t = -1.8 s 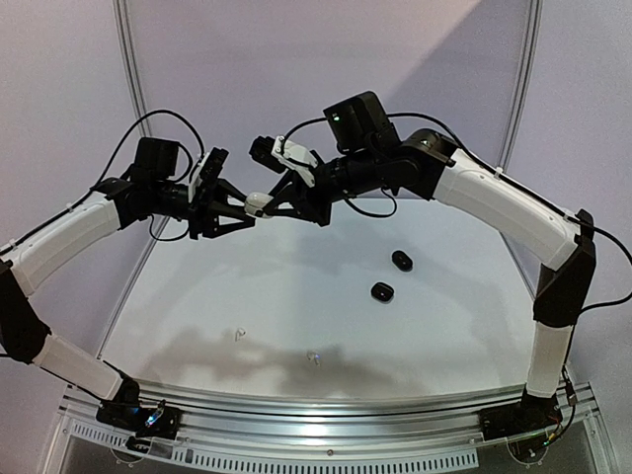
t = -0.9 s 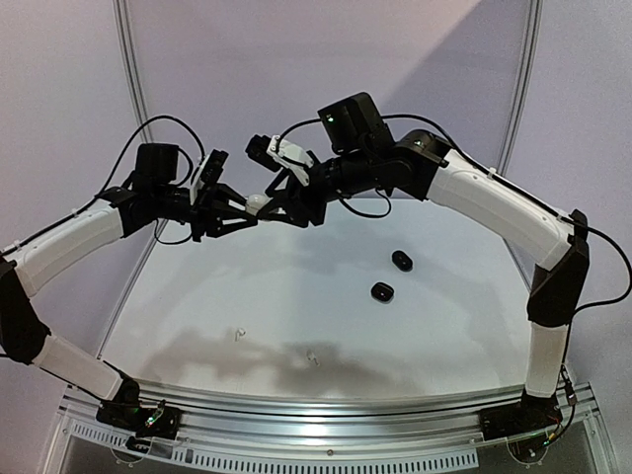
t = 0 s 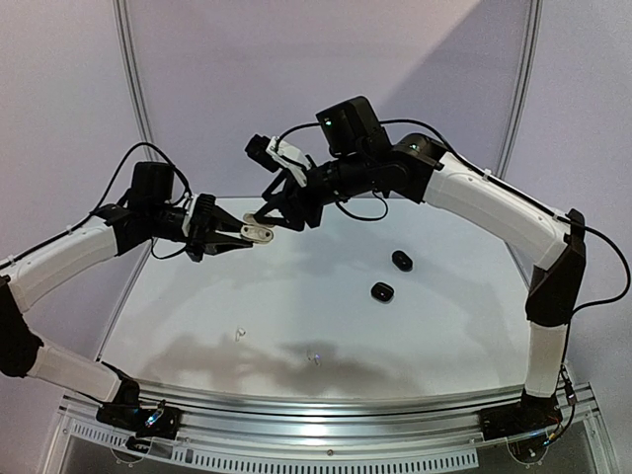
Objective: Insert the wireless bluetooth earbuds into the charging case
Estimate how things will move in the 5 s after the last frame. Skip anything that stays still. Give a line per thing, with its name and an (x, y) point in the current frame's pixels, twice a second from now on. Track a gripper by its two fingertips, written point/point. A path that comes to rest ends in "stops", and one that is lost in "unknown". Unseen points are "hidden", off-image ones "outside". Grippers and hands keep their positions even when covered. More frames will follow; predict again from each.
white charging case: (257, 230) (257, 237) (255, 219) (249, 204) (251, 205) (254, 206) (255, 207) (256, 213) (259, 226) stops
robot's left gripper: (253, 232)/(251, 244) (254, 237)/(251, 248) (251, 222)/(250, 232) (248, 210)/(246, 218) (249, 209)/(245, 223) (253, 210)/(250, 223) (254, 213)/(252, 221) (255, 216)/(253, 227) (257, 229)/(255, 241) stops
robot's right gripper: (259, 216)/(267, 196) (257, 206)/(266, 187) (257, 205)/(269, 179) (257, 208)/(261, 198) (259, 207)/(260, 202) (262, 207)/(264, 201) (262, 211)/(264, 202) (259, 219)/(266, 200) (258, 216)/(265, 200) (256, 215)/(265, 200) (252, 212)/(260, 195)

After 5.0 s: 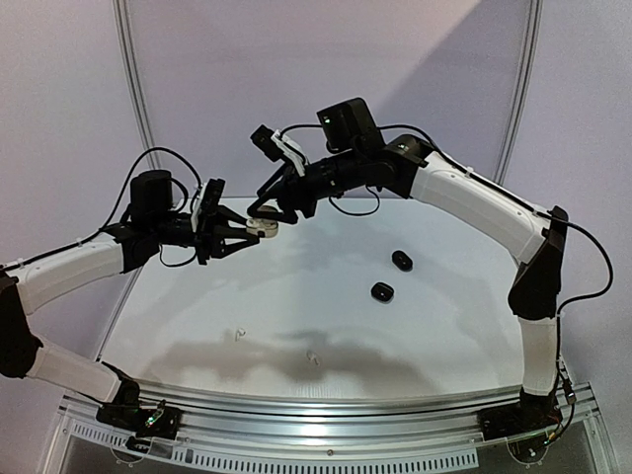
white charging case: (263, 222) (263, 220) (254, 222) (226, 224) (191, 242) (190, 253) (179, 250) stops
robot's left gripper: (259, 229)/(257, 239) (260, 228)/(259, 236) (254, 229)/(255, 237) (225, 233)/(228, 240) (193, 255)/(197, 263) (191, 266)/(195, 273) (180, 259)/(185, 266) stops
robot's right gripper: (252, 212)/(260, 195) (251, 184)/(263, 170) (294, 165)/(315, 162) (321, 238)/(344, 236) (301, 321)/(320, 312) (303, 351)/(319, 342) (307, 360)/(319, 353) (306, 357)/(314, 351) (307, 359)/(313, 355) (274, 316)/(280, 313) (178, 194)/(185, 189)

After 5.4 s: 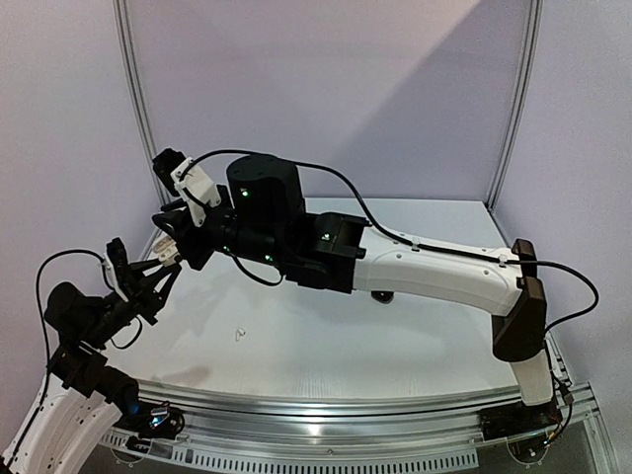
robot's right gripper: (157, 217)/(163, 211) (159, 229)/(164, 221) (163, 235)/(168, 228) (168, 236)/(173, 228) (168, 241)/(172, 233) (168, 243)/(171, 235) (168, 243)/(171, 235) (167, 244)/(171, 234) (167, 248)/(172, 237) stops

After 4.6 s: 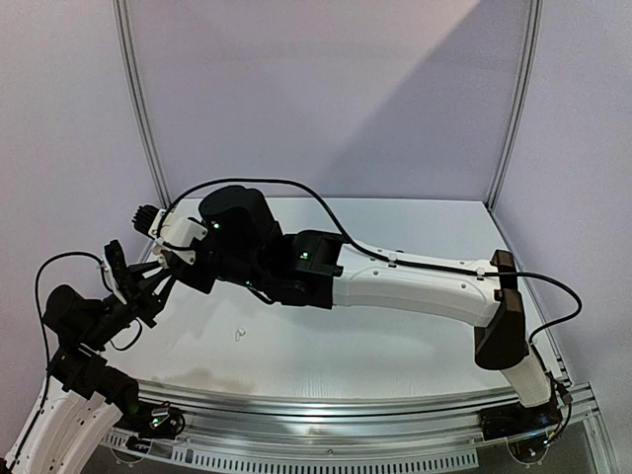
white charging case: (167, 253) (166, 251) (166, 251) (167, 251) (176, 253) (182, 250) (179, 245) stops
robot's right gripper: (166, 251)/(174, 235) (167, 248)/(176, 233) (170, 245)/(176, 234) (166, 248)/(174, 234) (164, 226)/(181, 202) (228, 219)/(248, 208) (217, 300)/(234, 292) (221, 323)/(239, 314) (232, 332)/(244, 326) (249, 338)/(254, 335) (268, 363)/(276, 355)

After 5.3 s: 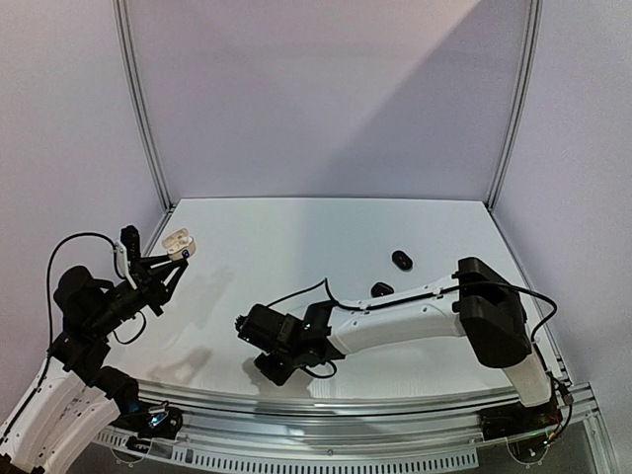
robot's right gripper: (265, 368)/(278, 354) (252, 357)/(255, 355) (266, 369)/(266, 369) (275, 367)/(275, 367) (255, 356)/(269, 346) (253, 351)/(278, 338) (265, 360)/(283, 351) (269, 362)/(281, 355) (273, 361)/(282, 357) (275, 360)/(281, 357) (268, 329)/(274, 326)

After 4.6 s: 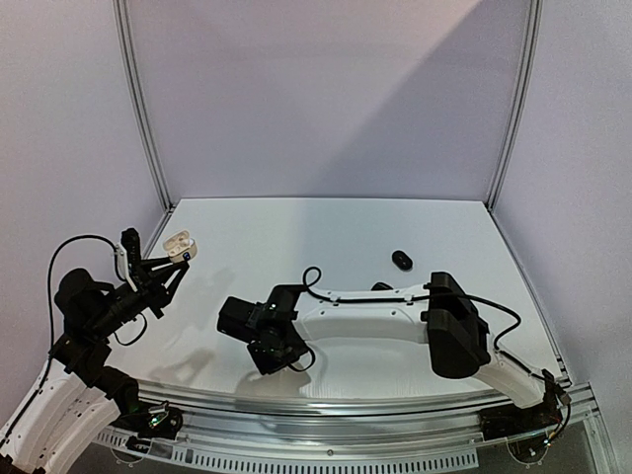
white charging case: (180, 247) (178, 245) (175, 237) (173, 230) hidden hidden hidden hidden hidden hidden hidden
robot's left gripper: (181, 258)/(187, 263) (180, 257)/(186, 262) (175, 244)/(181, 248) (175, 237)/(182, 242) (172, 234)/(178, 240) (170, 233)/(176, 239) (169, 233)/(175, 239) (170, 234)/(176, 240) (172, 236)/(177, 242) (172, 237)/(178, 242) (179, 242)/(184, 248)
robot's right gripper: (276, 360)/(282, 357) (262, 317)/(268, 315) (184, 188)/(192, 186) (144, 194)/(151, 189) (142, 206)/(149, 201) (142, 209)/(149, 204) (145, 217)/(151, 212) (149, 220)/(156, 214) (152, 223)/(159, 217) (153, 225)/(163, 217) (154, 225)/(165, 216)

